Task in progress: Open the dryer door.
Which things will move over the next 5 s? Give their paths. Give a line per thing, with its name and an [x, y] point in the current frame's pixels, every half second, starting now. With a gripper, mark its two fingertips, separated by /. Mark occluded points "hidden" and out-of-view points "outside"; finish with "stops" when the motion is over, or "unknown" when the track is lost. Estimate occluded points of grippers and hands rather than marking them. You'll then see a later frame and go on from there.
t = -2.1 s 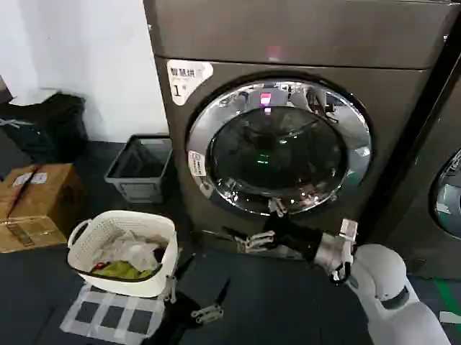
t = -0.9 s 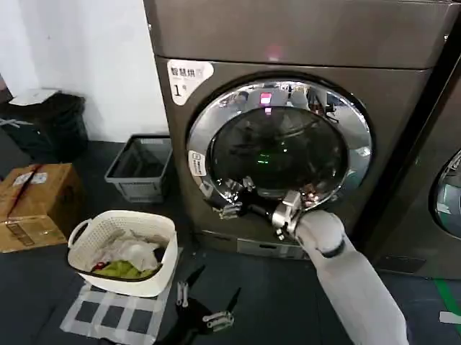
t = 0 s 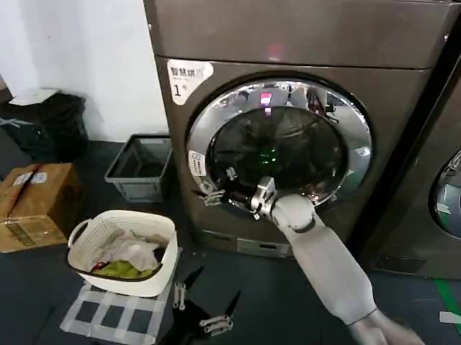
round dryer door: [278, 149] [278, 149] [277, 155] [277, 161] [277, 167] [278, 173] [282, 180] [285, 188] [290, 195] [295, 202] [298, 207]
left gripper: [203, 267]/[241, 289] [205, 267]/[241, 293] [197, 265]/[232, 288] [165, 254]/[203, 273] [142, 239]/[179, 252] [122, 222]/[158, 232] [124, 213]/[159, 224] [136, 200]/[167, 214] [159, 196]/[188, 212] [182, 192]/[209, 210] [208, 191]/[234, 215]
right gripper: [191, 190]/[214, 168] [184, 191]/[207, 169] [183, 207]/[204, 175] [189, 221]/[206, 185] [194, 238]/[209, 198] [199, 254]/[212, 211] [208, 277]/[218, 230] [224, 298]/[230, 246] [241, 305]/[242, 252] [258, 312]/[254, 258] [282, 309]/[278, 257]

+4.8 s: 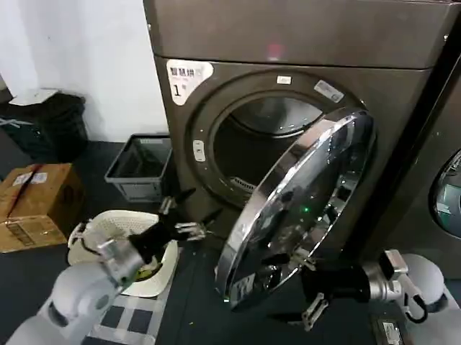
round dryer door: [297, 206] [298, 207] [316, 218] [352, 231] [383, 235] [406, 234] [427, 231] [441, 224] [443, 216] [443, 212] [443, 212]
left gripper: [195, 189]/[222, 209] [227, 195]/[253, 224] [254, 203]/[282, 241] [294, 219]/[317, 257] [328, 228]/[353, 268] [361, 233]/[387, 275] [402, 239]/[431, 284] [413, 242]/[441, 283] [398, 238]/[422, 274] [397, 235]/[422, 272] [409, 234]/[439, 273]
right gripper: [268, 316]/[261, 262] [304, 298]/[303, 251] [364, 263]/[374, 226] outside outside outside outside outside outside outside outside

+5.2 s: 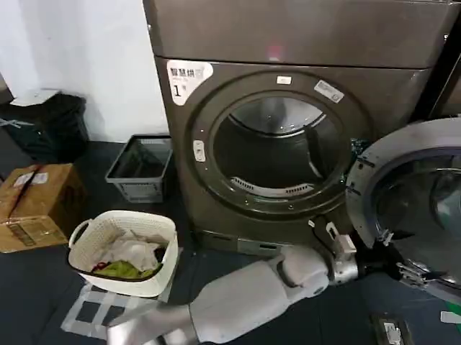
left gripper: [415, 234]/[447, 272] [428, 226]/[459, 268] [403, 223]/[429, 267] [354, 222]/[376, 267] [305, 222]/[324, 267] [246, 226]/[256, 268] [185, 223]/[194, 259] [147, 223]/[156, 258] [122, 229]/[131, 260] [103, 233]/[113, 264] [93, 234]/[105, 264]

